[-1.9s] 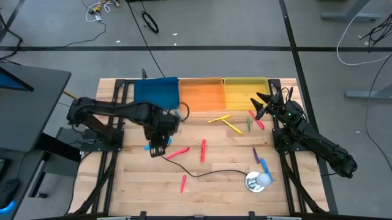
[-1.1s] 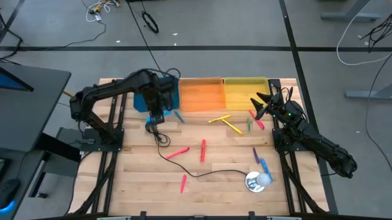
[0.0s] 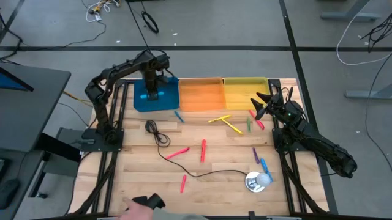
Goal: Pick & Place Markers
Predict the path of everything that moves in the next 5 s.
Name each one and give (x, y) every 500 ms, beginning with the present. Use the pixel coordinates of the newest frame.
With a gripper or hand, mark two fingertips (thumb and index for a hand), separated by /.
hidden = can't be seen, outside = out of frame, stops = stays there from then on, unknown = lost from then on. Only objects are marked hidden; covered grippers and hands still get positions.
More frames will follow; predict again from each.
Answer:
blue marker: (153, 95) (155, 91) (156, 94) (157, 98) (158, 101) stops
human hand: (121, 219)/(117, 218) (112, 219)/(103, 216) (115, 219)/(106, 216) (117, 219)/(109, 215) (119, 219)/(111, 215) (119, 219)/(111, 215) (119, 219)/(110, 216) (118, 219)/(109, 217) outside outside outside
robot's left gripper: (152, 95)/(153, 97) (156, 91)/(156, 93) (158, 92)/(158, 94) (158, 97)/(158, 99) (159, 101)/(159, 103) (158, 100)/(159, 104) (158, 100)/(158, 105) (157, 98)/(158, 105) (160, 90)/(162, 98) (169, 83)/(172, 91) (177, 87)/(180, 95)

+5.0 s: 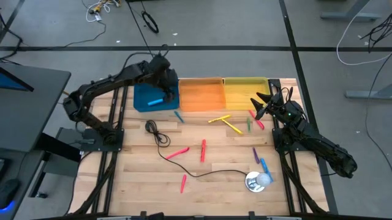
robot's left gripper: (177, 87)/(180, 95) (178, 105)/(179, 114) (179, 118)/(180, 127) (179, 126)/(180, 135) (176, 128)/(179, 138) (172, 136)/(174, 145) (171, 137)/(175, 146) (172, 142)/(176, 149) (171, 143)/(176, 152) (173, 144)/(178, 153) (176, 147)/(180, 155)

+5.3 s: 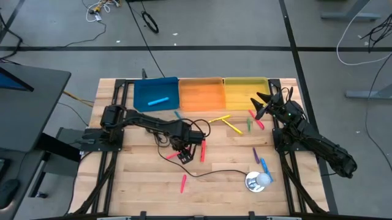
pink marker: (178, 153) (178, 153) (178, 153) (178, 153) (178, 151) (177, 146) (173, 144) (171, 139) (171, 133) (172, 126) (182, 111)
robot's left gripper: (178, 149)/(183, 157) (172, 150)/(176, 158) (173, 150)/(176, 156) (175, 153)/(175, 154) (177, 149)/(177, 150) (172, 147)/(173, 148) (169, 143)/(169, 144) (162, 142)/(162, 143) (162, 135)/(161, 136) (166, 126)/(166, 127) (179, 112)/(179, 113)

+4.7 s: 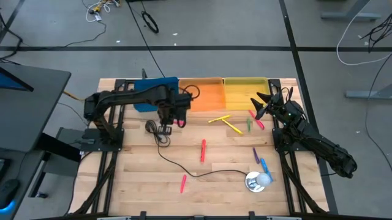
pink marker: (174, 122) (185, 106) (194, 94) (196, 95) (197, 98) (197, 102) (197, 106) stops
human hand: outside outside outside outside outside outside outside outside outside (184, 219)/(181, 212) (174, 219)/(170, 214)
robot's left gripper: (169, 122)/(169, 123) (183, 106)/(183, 107) (190, 94)/(190, 95) (191, 92)/(191, 93) (193, 99)/(193, 100) (195, 105)/(195, 105) (195, 104)/(196, 107) (194, 100)/(195, 108) (194, 99)/(195, 109) (195, 92)/(197, 103) (186, 88)/(193, 97)

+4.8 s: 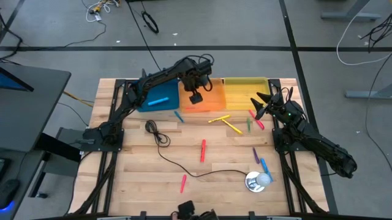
human hand: (178, 219)/(175, 214) (168, 219)/(162, 215) (162, 219)/(154, 216) outside outside outside outside outside outside outside outside
robot's left gripper: (190, 90)/(195, 100) (181, 85)/(192, 91) (177, 90)/(189, 94) (179, 101)/(191, 105) (170, 115)/(183, 120) (163, 130)/(177, 135) (160, 144)/(174, 149) (162, 156)/(176, 160) (172, 171)/(186, 173) (173, 176)/(187, 178) (175, 171)/(189, 173)

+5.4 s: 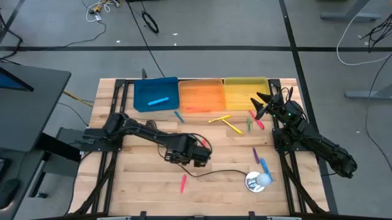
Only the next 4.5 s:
red marker: (203, 150) (203, 150) (203, 150) (203, 150) (202, 150) (202, 150) (199, 150) (188, 148) (176, 146) (170, 145)
robot's left gripper: (180, 163)/(194, 164) (193, 157)/(207, 159) (194, 155)/(208, 156) (195, 155)/(207, 156) (196, 155)/(206, 157) (200, 156)/(202, 156) (198, 155)/(200, 156) (192, 151)/(194, 153) (174, 148)/(175, 150) (155, 147)/(155, 150)

